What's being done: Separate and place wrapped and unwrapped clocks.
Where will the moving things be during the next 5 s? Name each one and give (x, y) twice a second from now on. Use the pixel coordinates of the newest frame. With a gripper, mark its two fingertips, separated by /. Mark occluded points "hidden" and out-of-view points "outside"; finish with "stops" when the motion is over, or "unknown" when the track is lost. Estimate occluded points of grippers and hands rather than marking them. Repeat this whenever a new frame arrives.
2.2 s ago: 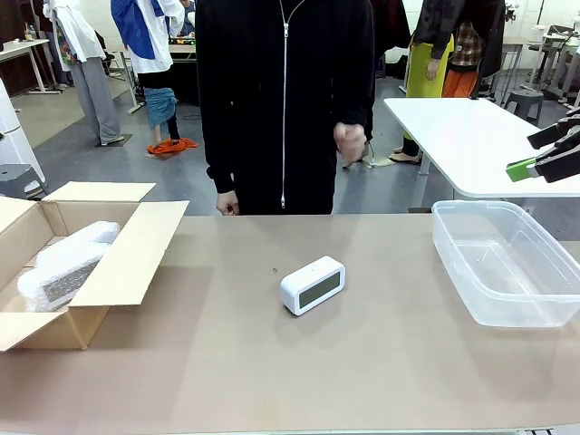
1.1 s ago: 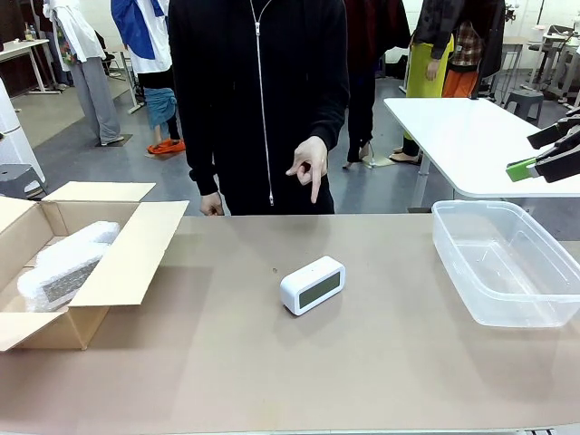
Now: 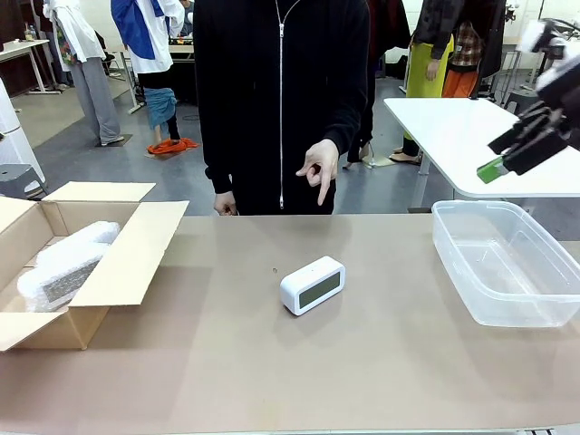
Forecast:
robot's right gripper: (493, 151)/(481, 176) (416, 149)/(427, 172) (352, 170)/(370, 194) (323, 202)/(334, 228) (310, 235)/(323, 259) (303, 245)/(316, 269) (304, 258)/(318, 283) (304, 259)/(322, 283) (305, 261)/(323, 285) (313, 271)/(330, 294) (316, 276)/(326, 291)

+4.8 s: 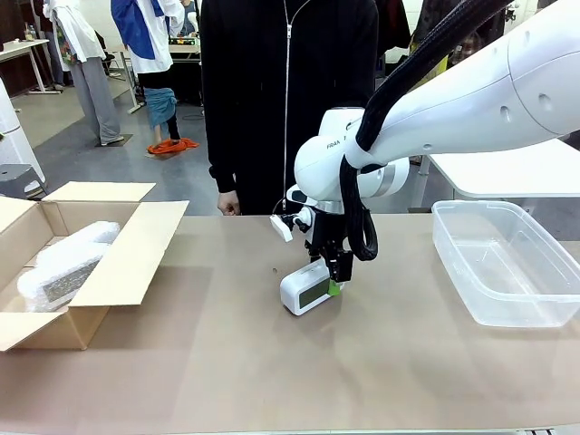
white digital clock: (313, 285) (314, 287) (314, 285) (316, 262) (319, 238) (321, 216) (323, 198) (323, 198) (323, 198) (323, 198) (330, 181)
robot's right gripper: (314, 274)/(328, 292) (318, 281)/(323, 288) (317, 279)/(323, 289) (321, 268)/(322, 269) (331, 226)/(333, 234) (334, 196)/(335, 201) (333, 196)/(334, 201) (332, 192)/(334, 204) stops

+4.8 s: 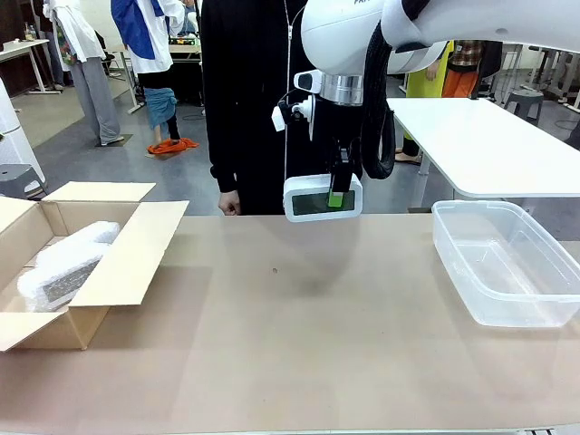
white digital clock: (323, 198) (341, 156) (455, 113) (515, 141) (527, 185) (523, 203) (515, 218) (508, 230) (500, 243) (498, 252) (502, 257)
robot's right gripper: (332, 192)/(334, 204) (354, 155)/(347, 168) (477, 94)/(456, 105) (538, 153)/(510, 162) (544, 195)/(516, 199) (540, 218)/(515, 219) (528, 226)/(505, 227) (516, 247)/(495, 248) (513, 261)/(493, 261) (501, 258)/(497, 258) (510, 258)/(494, 259)

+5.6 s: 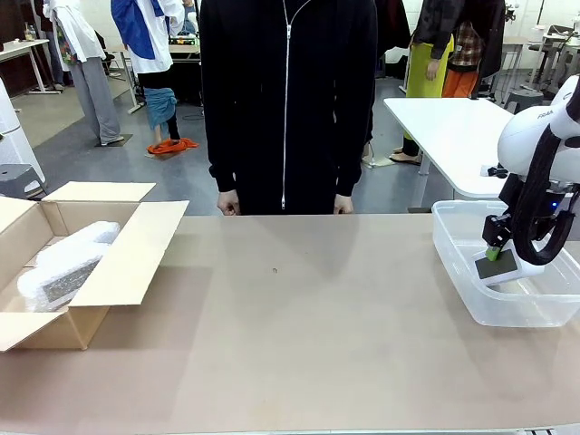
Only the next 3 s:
white digital clock: (507, 263) (512, 282) stops
robot's right gripper: (517, 256)/(489, 258) (522, 253)/(486, 256) (526, 234)/(489, 237) (535, 205)/(495, 212) (535, 198)/(495, 206) stops

